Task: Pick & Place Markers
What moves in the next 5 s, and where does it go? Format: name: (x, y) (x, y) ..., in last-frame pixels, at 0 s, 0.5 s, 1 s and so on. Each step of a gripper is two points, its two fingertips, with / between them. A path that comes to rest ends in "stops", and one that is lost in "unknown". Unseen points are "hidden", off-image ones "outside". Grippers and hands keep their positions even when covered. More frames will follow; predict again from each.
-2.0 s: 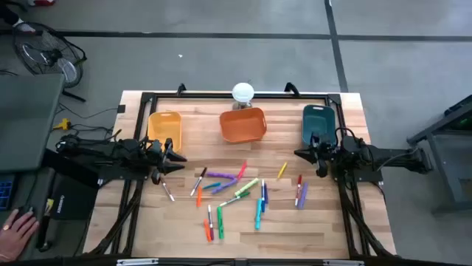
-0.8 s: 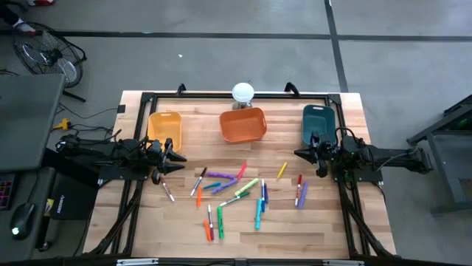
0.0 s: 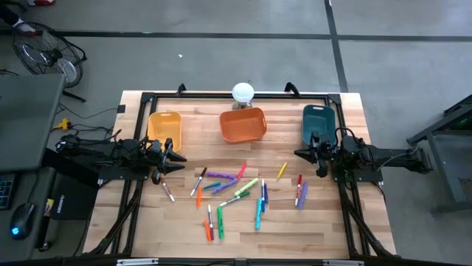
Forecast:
robot's right gripper: (294, 153)/(294, 153) (294, 153)/(294, 153) (294, 153)/(294, 153) (294, 153)/(294, 153) (294, 152)/(294, 152) (294, 152)/(294, 152) (294, 149)/(294, 149) (284, 152)/(284, 152) (283, 161)/(282, 160) (286, 170)/(281, 163) (287, 173)/(280, 166)

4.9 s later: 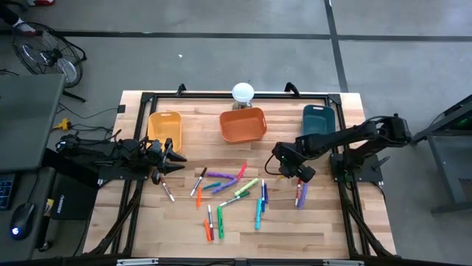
yellow marker: (282, 171) (282, 171) (282, 171) (282, 171) (282, 170) hidden (285, 140) hidden (311, 126) (311, 127) (311, 132)
robot's right gripper: (288, 173)/(280, 166) (286, 175)/(279, 169) (286, 175)/(282, 171) (285, 174)/(284, 173) (286, 173)/(285, 172) (285, 167)/(284, 166) (285, 148)/(285, 147) (292, 146)/(293, 145) (302, 131)/(304, 130) (309, 127)/(310, 127) (311, 132)/(312, 132)

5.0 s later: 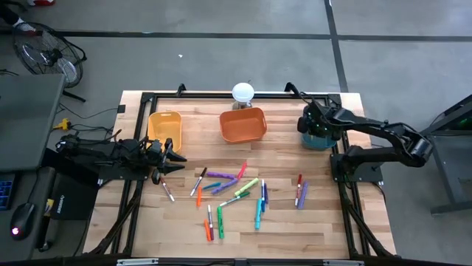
robot's right gripper: (311, 132)/(312, 132) (314, 134)/(316, 134) (311, 131)/(315, 131) (303, 128)/(310, 127) (294, 151)/(301, 151) (297, 176)/(303, 176) (293, 186)/(301, 185) (293, 186)/(301, 186) (293, 188)/(300, 187) (294, 187)/(298, 187) (295, 187)/(296, 186)

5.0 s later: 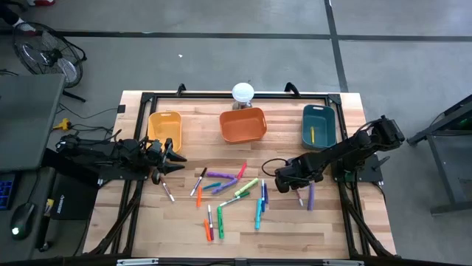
red and white marker: (296, 191) (288, 180) (273, 157) (264, 135) (256, 124) (250, 125) (248, 128) (247, 131) stops
thick purple marker: (311, 197) (322, 199) (330, 200) (335, 201) stops
robot's right gripper: (295, 187)/(296, 186) (286, 176)/(286, 176) (268, 154)/(268, 153) (261, 132)/(261, 131) (253, 116)/(253, 115) (245, 123)/(245, 122) (241, 129)/(241, 128) (243, 130)/(242, 125) (244, 129)/(243, 124) (247, 123)/(247, 118) (266, 132)/(270, 129)

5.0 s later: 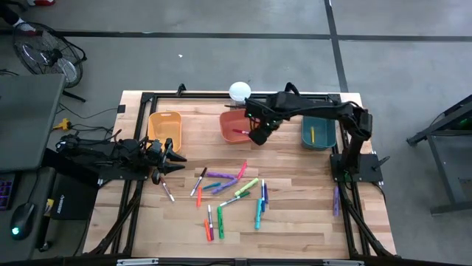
robot's right gripper: (266, 132)/(270, 129) (289, 168)/(294, 166) (305, 190)/(310, 189) (318, 201)/(323, 200) (323, 202)/(328, 201) (327, 202)/(339, 202) (328, 210)/(342, 210) (327, 211)/(340, 210) (325, 210)/(338, 208) (316, 213)/(328, 210) (312, 212)/(324, 211)

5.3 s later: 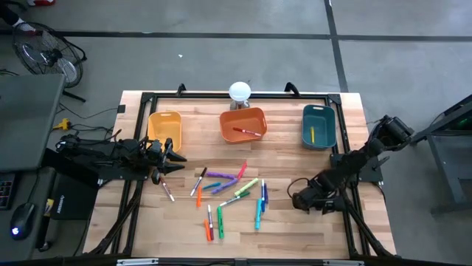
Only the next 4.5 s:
thick purple marker: hidden (315, 194) (312, 191) (310, 190) (310, 190) (308, 189) (301, 180) (284, 162) (260, 144) (256, 134)
robot's right gripper: (308, 208)/(321, 208) (308, 196)/(320, 198) (308, 187)/(320, 191) (307, 185)/(315, 188) (307, 185)/(312, 187) (306, 187)/(309, 188) (297, 178)/(299, 177) (282, 165)/(284, 163) (256, 145)/(257, 143) (252, 133)/(253, 131)

